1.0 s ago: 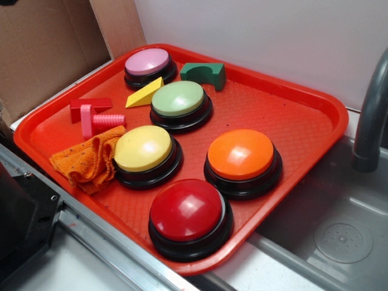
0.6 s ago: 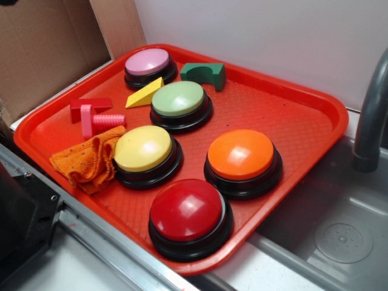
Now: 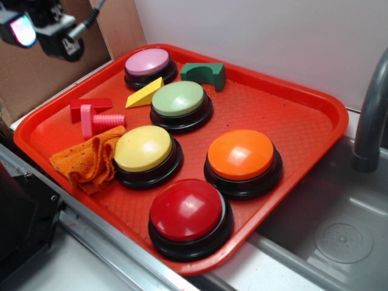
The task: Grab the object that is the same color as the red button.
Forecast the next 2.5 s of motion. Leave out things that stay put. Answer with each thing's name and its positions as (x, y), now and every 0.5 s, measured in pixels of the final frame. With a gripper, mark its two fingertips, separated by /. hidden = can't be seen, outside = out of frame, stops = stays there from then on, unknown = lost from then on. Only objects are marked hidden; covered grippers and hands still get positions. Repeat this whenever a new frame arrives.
robot's right gripper: (32, 48)/(70, 57) (53, 85)/(87, 88) (58, 93)/(91, 95) (66, 95)/(95, 101) (73, 106)/(99, 116) (81, 112)/(100, 120)

